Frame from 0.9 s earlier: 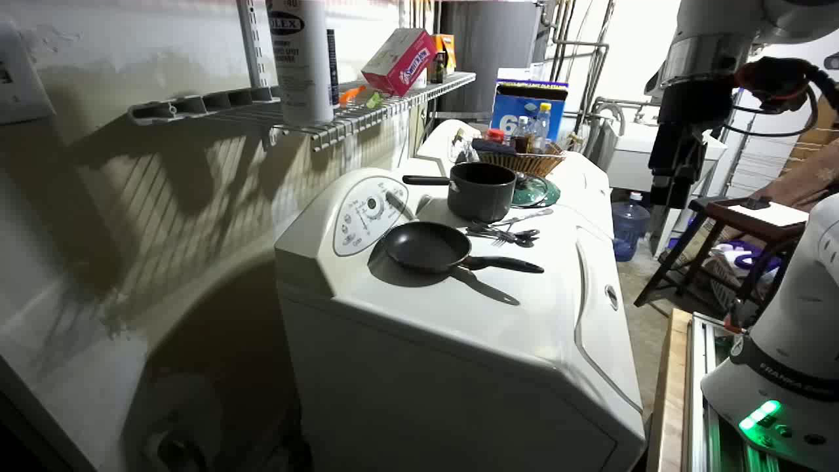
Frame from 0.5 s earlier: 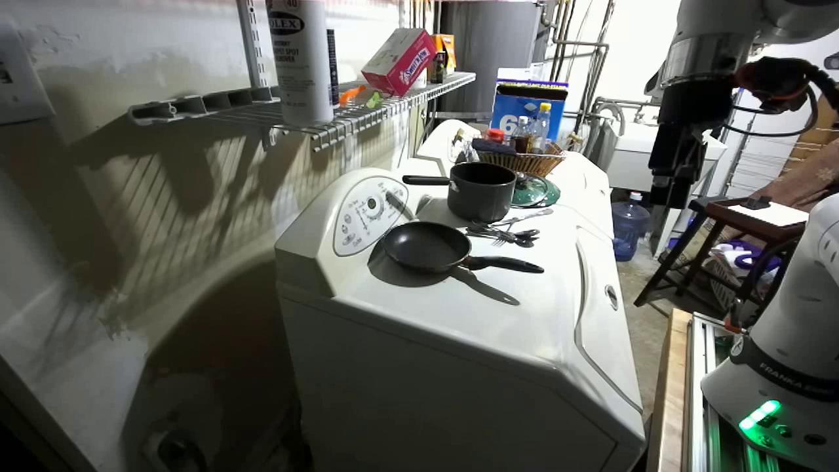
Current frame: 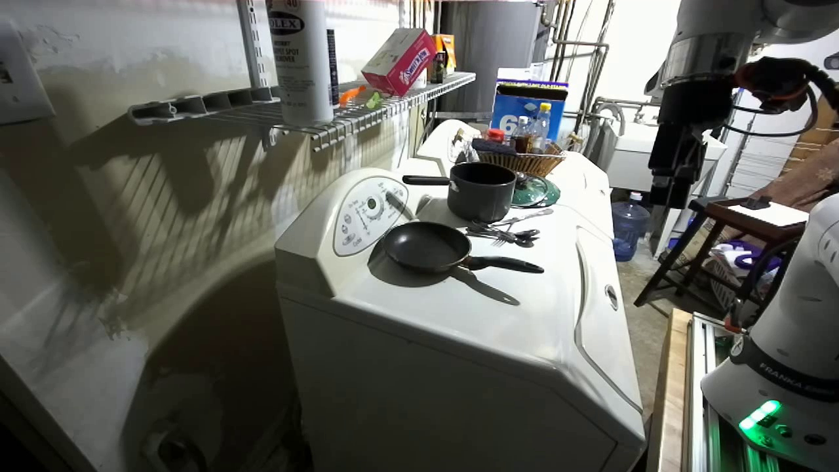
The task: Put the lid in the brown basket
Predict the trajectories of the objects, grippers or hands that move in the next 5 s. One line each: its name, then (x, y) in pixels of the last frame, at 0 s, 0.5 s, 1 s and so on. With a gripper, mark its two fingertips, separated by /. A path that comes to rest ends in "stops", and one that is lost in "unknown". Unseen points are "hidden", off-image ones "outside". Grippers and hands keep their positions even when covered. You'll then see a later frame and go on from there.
gripper: (674, 206)/(656, 203) (671, 187)/(651, 187) (654, 148)/(635, 150) (607, 126)/(581, 126) (583, 133)/(553, 126) (577, 134)/(547, 125) (576, 135)/(546, 126) (564, 154)/(534, 147) (557, 160)/(528, 155) (540, 169)/(513, 164) (529, 180)/(504, 175)

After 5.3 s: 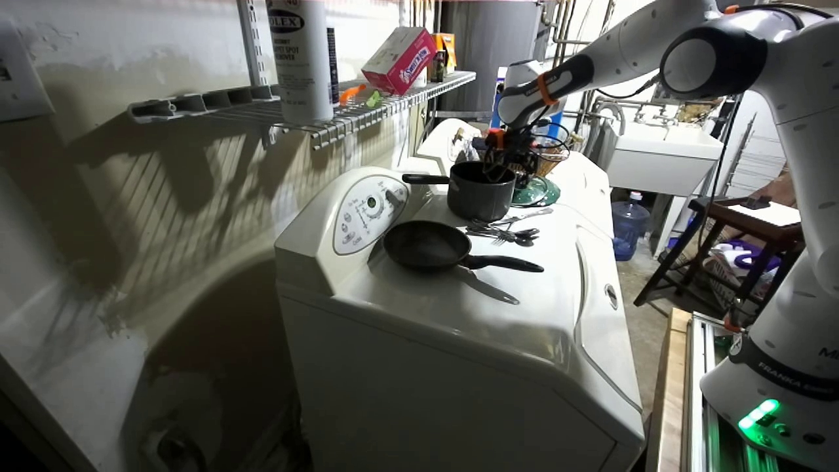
clear glass lid: (522, 190) (520, 186) (526, 158) (528, 148) (526, 153) (521, 143) (515, 133) (511, 134) (510, 137) (509, 141) (510, 146)
gripper: (527, 184)/(504, 180) (527, 176)/(510, 175) (537, 149)/(519, 150) (540, 140)/(522, 142) (539, 143)/(521, 145) (531, 131)/(514, 133) (530, 124)/(514, 126) (526, 127)/(510, 129) (520, 133)/(505, 135) stops

